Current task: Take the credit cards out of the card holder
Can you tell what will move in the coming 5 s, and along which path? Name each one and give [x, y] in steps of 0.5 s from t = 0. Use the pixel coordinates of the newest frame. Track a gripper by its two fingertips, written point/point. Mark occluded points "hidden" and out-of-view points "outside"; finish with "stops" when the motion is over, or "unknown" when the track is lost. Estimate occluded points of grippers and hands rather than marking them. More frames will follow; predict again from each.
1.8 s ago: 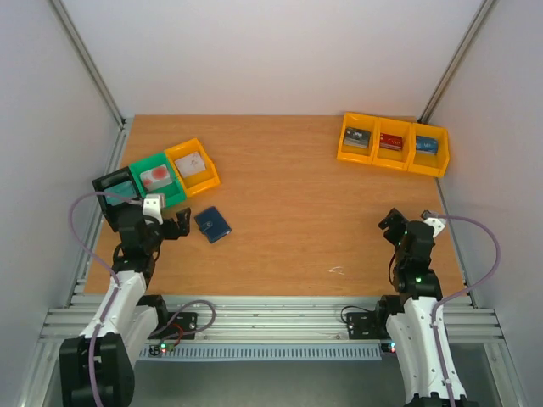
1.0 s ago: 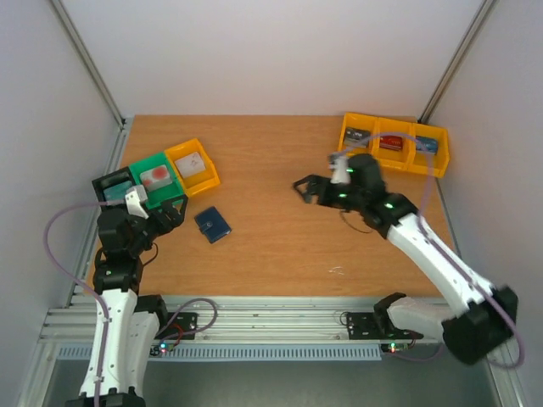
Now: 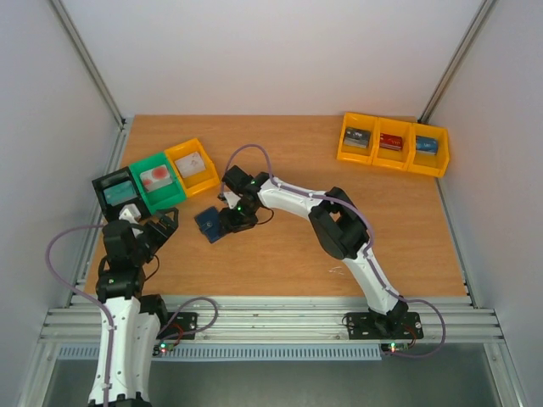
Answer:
blue card holder: [213, 224] [206, 224] [226, 213] [231, 201] [235, 188] [236, 179] [233, 176] [239, 167] [238, 158] [236, 150] [227, 165]
robot's left gripper: [159, 229]/[176, 211] [159, 230]/[176, 211] [170, 210]/[186, 200] [207, 193]/[212, 229] [228, 188]/[231, 206] [219, 176]/[225, 202] [215, 163]/[226, 192] [221, 156]/[228, 173] [225, 151]/[230, 164] [228, 153]/[229, 156] [221, 166]/[222, 172]
robot's right gripper: [222, 237]/[231, 230] [222, 229]/[223, 229] [244, 216]/[244, 216] [270, 184]/[270, 183] [268, 177]/[268, 177] [264, 177]/[264, 177] [262, 174]/[262, 173] [264, 166]/[264, 166] [261, 159]/[261, 159] [265, 148]/[271, 107] [263, 187]/[266, 134]

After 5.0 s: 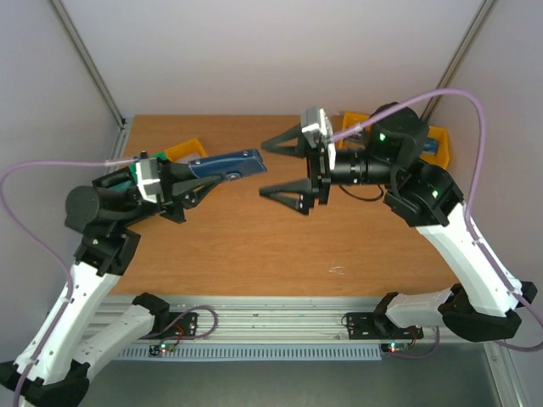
blue card holder: [227, 166] [218, 154] [218, 145] [222, 139] [226, 134] [225, 137] [254, 158] [263, 189] [266, 206] [265, 214] [257, 207]
robot's left gripper: [218, 165]/[220, 170] [209, 150]/[210, 156] [212, 148]/[214, 153] [216, 141]/[217, 147] [217, 139]/[219, 144] [216, 143]/[218, 148] [225, 148]/[234, 177] [241, 209]/[244, 236] [250, 208]/[250, 228] [245, 204]/[245, 229] [252, 221]/[252, 223]
robot's right gripper: [262, 191]/[263, 138] [242, 167]/[244, 132] [244, 154]/[247, 132] [244, 157]/[251, 120] [246, 156]/[255, 110] [246, 142]/[250, 109] [264, 152]/[265, 147] [279, 195]/[279, 191] [273, 202]/[272, 197] [279, 216]/[279, 212] [274, 216]/[272, 209]

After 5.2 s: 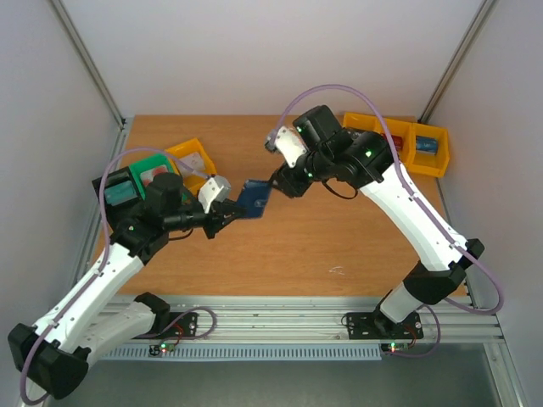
blue card holder: [253, 198] [235, 176] [233, 174] [234, 175] [236, 177] [244, 182] [256, 168] [263, 145] [259, 152] [260, 166] [259, 171]
robot's left gripper: [243, 207]/[244, 209] [231, 186]/[233, 187] [230, 186]/[233, 186] [230, 187]/[232, 187] [231, 188]/[234, 188] [238, 192]/[240, 193] [252, 173]/[253, 176] [254, 153]/[256, 154] [249, 167]/[250, 169] [251, 176]/[252, 178] [253, 179]/[254, 182]
robot's right gripper: [273, 186]/[280, 167] [245, 170]/[254, 163] [236, 180]/[244, 174] [239, 173]/[243, 170] [240, 176]/[242, 174] [274, 177]/[274, 177] [279, 182]/[284, 166] [292, 160]/[300, 142] [284, 179]/[288, 160] [277, 184]/[278, 162] [266, 184]/[265, 182]

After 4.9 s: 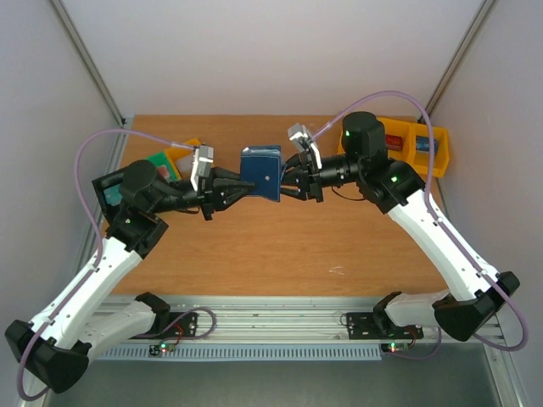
blue card holder: [260, 173] [252, 159] [249, 161] [243, 154] [234, 156] [235, 164] [242, 170] [250, 175] [251, 179] [238, 177] [233, 175]
robot's left gripper: [254, 180]/[254, 183] [238, 165]/[250, 183] [230, 154]/[253, 186] [227, 153]/[247, 172] [204, 156]/[222, 167] [225, 173]/[226, 175] [227, 179]/[227, 179] [196, 171]/[212, 174] [243, 188]/[249, 194] [236, 183]/[242, 189] [236, 179]/[238, 182]
robot's right gripper: [266, 188]/[265, 179] [260, 170]/[261, 168] [256, 174]/[258, 171] [252, 167]/[254, 165] [255, 168]/[257, 166] [250, 180]/[251, 176] [251, 174]/[251, 171] [274, 171]/[276, 169] [258, 182]/[261, 179] [249, 184]/[251, 182] [245, 178]/[247, 176]

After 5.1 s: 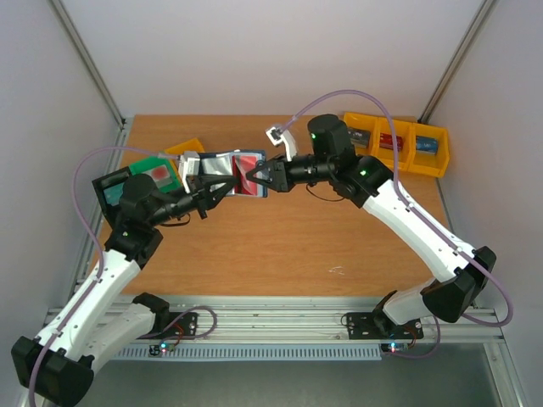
blue card holder: [232, 174] [238, 183] [239, 183] [240, 183] [240, 184] [239, 184] [237, 183] [237, 182] [239, 183] stops
robot's left gripper: [236, 179]/[236, 179] [238, 188]/[238, 188] [236, 189]/[236, 189] [236, 189]/[237, 193] [237, 189]/[237, 189] stops
robot's right gripper: [246, 177]/[248, 175] [250, 188]/[251, 179] [260, 189]/[261, 184] [260, 187]/[260, 185] [262, 185]/[262, 183] [262, 188]/[262, 185] [264, 185]/[264, 179] [261, 184]/[262, 178] [265, 182]/[265, 179] [270, 185]/[271, 183] [266, 186]/[267, 180]

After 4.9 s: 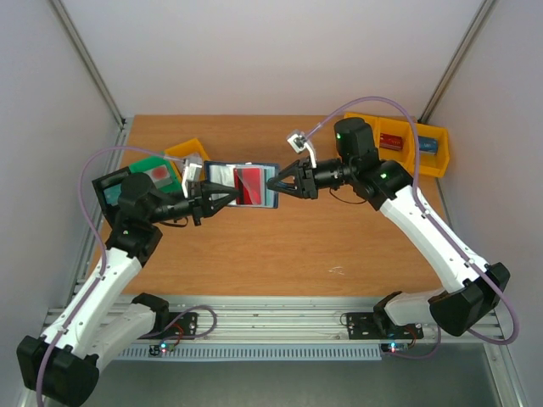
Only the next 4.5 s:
robot's left gripper: [237, 190]/[237, 190] [237, 188]/[237, 188] [236, 186]/[237, 190] [239, 190]/[239, 190] [238, 192]/[238, 192] [237, 191]/[237, 191] [237, 190]/[238, 193] [239, 192]/[239, 193] [240, 197]/[240, 200] [240, 201]/[240, 201]
robot's right gripper: [269, 186]/[269, 182] [259, 189]/[260, 180] [257, 185]/[257, 183] [257, 182]/[257, 180] [259, 183]/[260, 177] [261, 189]/[262, 180] [262, 188]/[262, 185] stops

